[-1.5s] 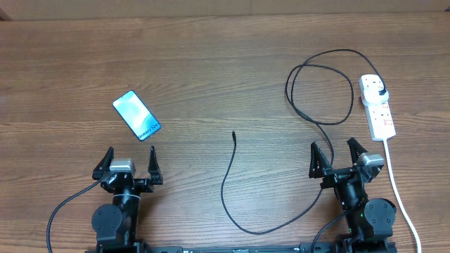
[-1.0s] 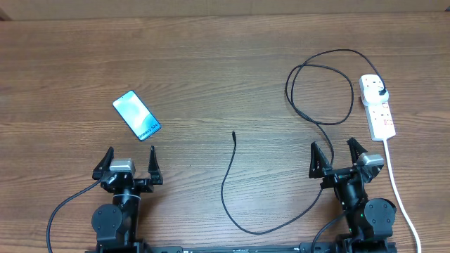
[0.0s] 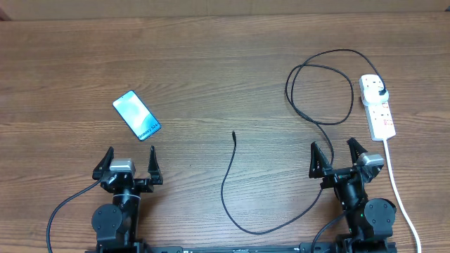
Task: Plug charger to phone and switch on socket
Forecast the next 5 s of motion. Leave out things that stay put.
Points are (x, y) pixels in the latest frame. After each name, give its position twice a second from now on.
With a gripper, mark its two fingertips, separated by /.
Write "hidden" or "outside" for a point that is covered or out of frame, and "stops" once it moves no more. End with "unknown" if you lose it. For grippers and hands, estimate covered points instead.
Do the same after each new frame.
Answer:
robot's left gripper: (114, 149)/(152, 148) (114, 149)/(152, 148) (114, 149)/(152, 148) (114, 149)/(152, 148) (114, 149)/(152, 148) (114, 149)/(152, 148) (114, 149)/(152, 148) (114, 149)/(152, 148) (115, 147)/(153, 147) (111, 128)/(151, 128) (125, 114)/(159, 110)

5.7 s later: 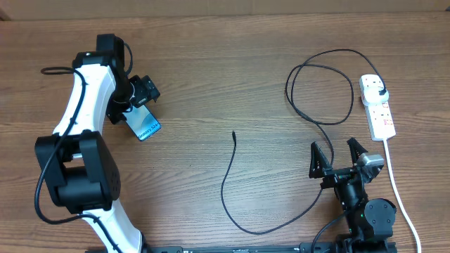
robot's left gripper: (126, 118)/(154, 100) (124, 122)/(147, 99) (126, 128)/(149, 107) (126, 126)/(150, 107) (126, 124)/(150, 104) (127, 124)/(150, 104) (127, 124)/(151, 105) (127, 125)/(151, 106) (127, 125)/(151, 106) (129, 124)/(150, 107) (131, 123)/(149, 109)

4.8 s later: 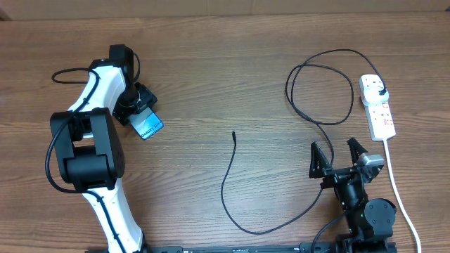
blue-screen smartphone: (140, 114) (140, 114) (139, 110) (143, 93) (173, 86) (184, 82) (186, 82) (186, 82) (186, 83) (183, 86) (174, 95)
robot's left gripper: (131, 123)/(149, 109) (131, 123)/(149, 109) (131, 123)/(148, 109) (131, 96)/(149, 80) (174, 95)/(184, 71) (185, 92)/(190, 65) (185, 92)/(190, 65) (185, 92)/(190, 65) (184, 94)/(189, 67) (180, 98)/(188, 72) (170, 106)/(181, 82)

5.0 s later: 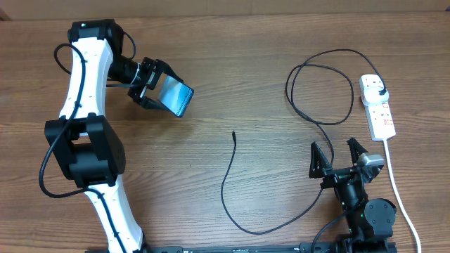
blue-screen smartphone: (174, 95) (166, 99) (168, 99) (170, 99) (176, 97) (197, 101) (216, 107) (226, 110) (232, 112) (239, 109) (246, 95)
robot's left gripper: (170, 106)/(181, 82) (157, 112)/(173, 92) (163, 109)/(179, 90) (165, 108)/(181, 89) (171, 108)/(185, 87) (195, 112)/(207, 90) (217, 118)/(228, 97) (225, 121)/(236, 100) (236, 124)/(247, 103) (234, 127)/(249, 100) (197, 115)/(217, 85)
robot's right gripper: (315, 145)/(350, 140) (316, 144)/(352, 139) (310, 146)/(343, 138) (304, 104)/(328, 104) (273, 84)/(277, 98) (229, 104)/(243, 118) (229, 109)/(246, 124) (236, 110)/(246, 119) (242, 112)/(245, 114) (244, 113)/(244, 113) (256, 100)/(256, 100)

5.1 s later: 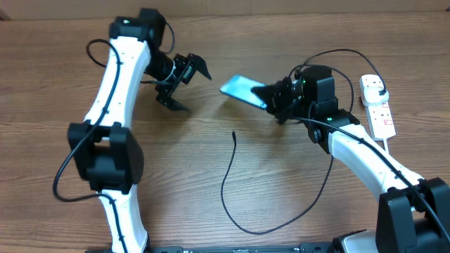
blue-screen smartphone: (247, 92) (240, 74) (242, 67) (247, 68) (248, 67) (245, 70) (243, 75) (243, 75) (243, 76) (243, 76) (232, 73)
robot's left gripper: (191, 108)/(210, 78) (185, 77)/(203, 42) (199, 71)/(221, 39) (208, 80)/(224, 51) (221, 80)/(238, 49) (222, 81)/(237, 48) (224, 82)/(235, 49) (228, 79)/(234, 62) (231, 74)/(234, 66) (233, 69)/(233, 67) (234, 65)/(234, 65)
robot's right gripper: (254, 91)/(254, 91) (246, 74)/(246, 74) (252, 68)/(252, 68) (256, 70)/(256, 70) (258, 68)/(258, 69) (250, 74)/(250, 74) (247, 75)/(247, 75) (245, 75)/(245, 75) (244, 77)/(244, 77) (245, 76)/(244, 78) (247, 63)/(242, 89)

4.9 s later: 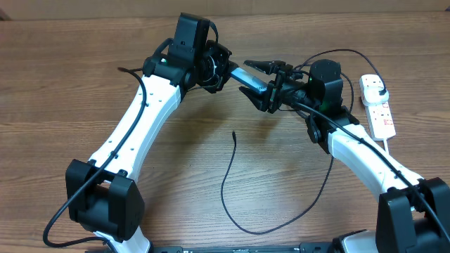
blue-screen smartphone: (243, 77) (187, 58) (172, 62) (169, 61) (163, 61) (162, 63) (162, 63) (161, 50) (160, 38) (160, 30) (164, 32)
black charger cable: (318, 126) (318, 126) (318, 126) (318, 126) (318, 126) (318, 126) (314, 127) (309, 123) (303, 118) (298, 115) (298, 115)
robot's left gripper: (234, 67)/(235, 66) (183, 45)/(183, 44) (174, 44)/(174, 43) (172, 43)/(172, 43) (164, 43)/(164, 43) (165, 44)/(165, 44) (164, 44)/(165, 44) (158, 12)/(158, 12) (154, 7)/(154, 6) (162, 12)/(161, 12) (162, 13)/(162, 13)
robot's right gripper: (246, 65)/(242, 87) (271, 53)/(265, 83) (263, 56)/(272, 80) (239, 118)/(271, 122) (214, 154)/(245, 150) (235, 141)/(239, 141) (214, 142)/(214, 142) (195, 90)/(195, 90) (191, 72)/(191, 72) (191, 67)/(191, 67) (192, 73)/(192, 73)

